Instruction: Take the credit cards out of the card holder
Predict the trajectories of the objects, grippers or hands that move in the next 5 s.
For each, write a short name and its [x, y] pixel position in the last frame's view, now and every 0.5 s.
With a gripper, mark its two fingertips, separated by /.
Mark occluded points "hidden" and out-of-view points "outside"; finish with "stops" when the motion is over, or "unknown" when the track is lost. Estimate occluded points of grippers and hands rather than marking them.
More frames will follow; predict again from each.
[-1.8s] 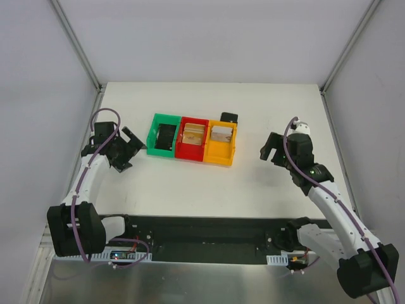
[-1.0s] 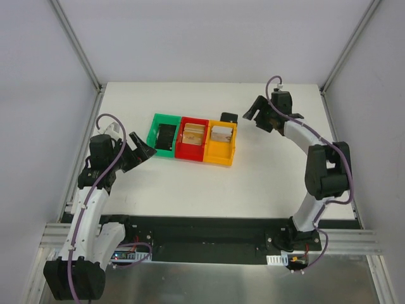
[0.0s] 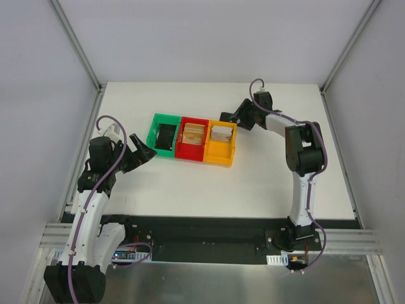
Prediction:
black card holder: [228, 121] [227, 121] [231, 120] [244, 130] [252, 150] [242, 178] [239, 183] [232, 182] [228, 182] [226, 182] [225, 184]
robot's left gripper: [140, 159]/[156, 151] [139, 158]/[154, 150] [139, 159]/[154, 151] [138, 159]/[154, 151] [143, 161]/[158, 153] [162, 168]/[178, 164] [177, 181]/[196, 178] [187, 185]/[205, 183] [204, 179]/[221, 178] [214, 179]/[229, 178] [215, 184]/[222, 184]
robot's right gripper: [231, 119]/[238, 124] [231, 123]/[234, 126] [236, 124]/[236, 124] [255, 129]/[255, 129] [262, 156]/[262, 156] [250, 181]/[250, 181] [247, 185]/[256, 188] [239, 186]/[246, 187] [231, 187]/[239, 188] [239, 181]/[244, 182] [231, 181]/[236, 182]

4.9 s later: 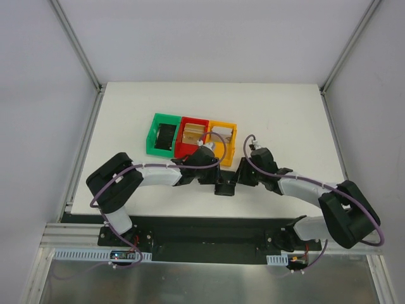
black card holder: [225, 183] [221, 189] [221, 189] [220, 189] [220, 191] [221, 194] [221, 197] [223, 198] stops
robot's left gripper: [217, 182]/[224, 182] [207, 192]/[217, 192] [208, 192]/[215, 192] [210, 193]/[213, 193] [208, 192]/[215, 191] [201, 193]/[212, 192] [208, 193]/[218, 191] [212, 195]/[221, 193] stops
robot's right gripper: [232, 180]/[237, 181] [228, 185]/[234, 186] [227, 189]/[232, 190] [226, 191]/[228, 191] [227, 193]/[228, 193] [228, 197]/[229, 197] [228, 197]/[228, 197] [230, 200]/[235, 201] [233, 192]/[241, 194] [227, 189]/[233, 190] [229, 189]/[229, 189]

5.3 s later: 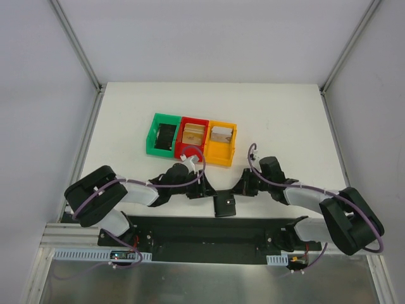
black card holder: [225, 203] [225, 201] [225, 198] [223, 194] [221, 189] [218, 183] [207, 170] [205, 169] stops
robot's left gripper: [209, 194]/[217, 193] [205, 193]/[213, 192] [216, 190]/[222, 189] [220, 189]/[223, 188] [221, 188]/[222, 188] [216, 174]/[217, 175] [202, 166]/[203, 166] [201, 163]/[203, 163] stops
robot's right gripper: [230, 192]/[230, 192] [230, 188]/[230, 188] [229, 185]/[229, 185] [228, 183]/[228, 183] [228, 182]/[230, 183] [233, 166]/[243, 162] [230, 167]/[243, 162] [213, 168]/[223, 163] [206, 167]/[215, 162] [206, 165]/[213, 161] [206, 164]/[209, 162]

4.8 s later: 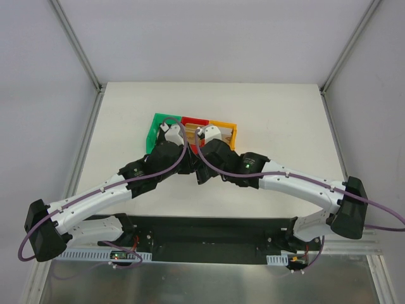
black card holder: [204, 167] [203, 167] [203, 167] [203, 167] [201, 165] [198, 168] [205, 177] [204, 175] [206, 179] [208, 182] [208, 182]
robot's left gripper: [200, 161]/[202, 161] [199, 160]/[201, 161] [199, 160]/[201, 160] [198, 159]/[200, 159] [197, 158]/[199, 158] [193, 162]/[194, 162] [201, 170]/[203, 171] [200, 168]/[200, 169] [203, 173]/[203, 174] stops
robot's right gripper: [206, 164]/[210, 162] [207, 163]/[207, 163] [208, 163]/[208, 163] [210, 163]/[210, 163] [216, 163]/[216, 163] [228, 164]/[232, 162] [228, 163]/[248, 156] [221, 174]/[232, 167] [218, 168]/[226, 164] [215, 171]/[222, 166] [212, 176]/[217, 171]

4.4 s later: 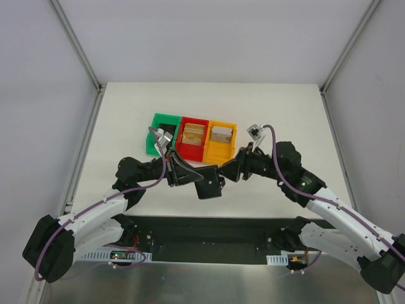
black card holder: [208, 182] [208, 182] [209, 182] [211, 184] [213, 180] [211, 178] [214, 175] [214, 174] [211, 173] stops
robot's left gripper: [203, 173]/[203, 174] [204, 173]/[204, 174] [205, 171]/[205, 172] [204, 162]/[204, 170] [205, 165]/[205, 171] [205, 167]/[204, 173] [205, 175]/[203, 182] [206, 177]/[205, 183] [203, 176]/[205, 181] [201, 178]/[202, 182] [202, 178]/[202, 179]
robot's right gripper: [216, 170]/[222, 165] [213, 175]/[218, 171] [210, 179]/[212, 177] [213, 182]/[213, 182] [220, 177]/[220, 177] [220, 176]/[220, 176] [222, 173]/[222, 173] stops

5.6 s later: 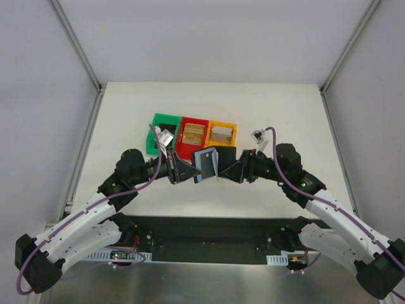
black card holder: [214, 164] [212, 169] [211, 174] [211, 185] [212, 191] [214, 191] [211, 192] [210, 193] [211, 193] [213, 192] [215, 191]
robot's left gripper: [200, 170]/[201, 170] [197, 174]/[197, 174] [199, 178]/[200, 178] [199, 191]/[200, 191] [201, 195]/[202, 195] [203, 194]/[203, 194] [196, 194]/[203, 195] [185, 186]/[194, 188] [189, 192]/[195, 193] [194, 190]/[199, 190] [193, 185]/[201, 186]
robot's right gripper: [221, 174]/[228, 172] [234, 165]/[244, 161] [217, 183]/[220, 180] [222, 189]/[224, 188] [219, 191]/[221, 190] [217, 189]/[219, 188] [220, 193]/[222, 192] [221, 192]/[223, 192] [224, 191]/[233, 189] [231, 196]/[234, 196] [235, 187]/[241, 185]

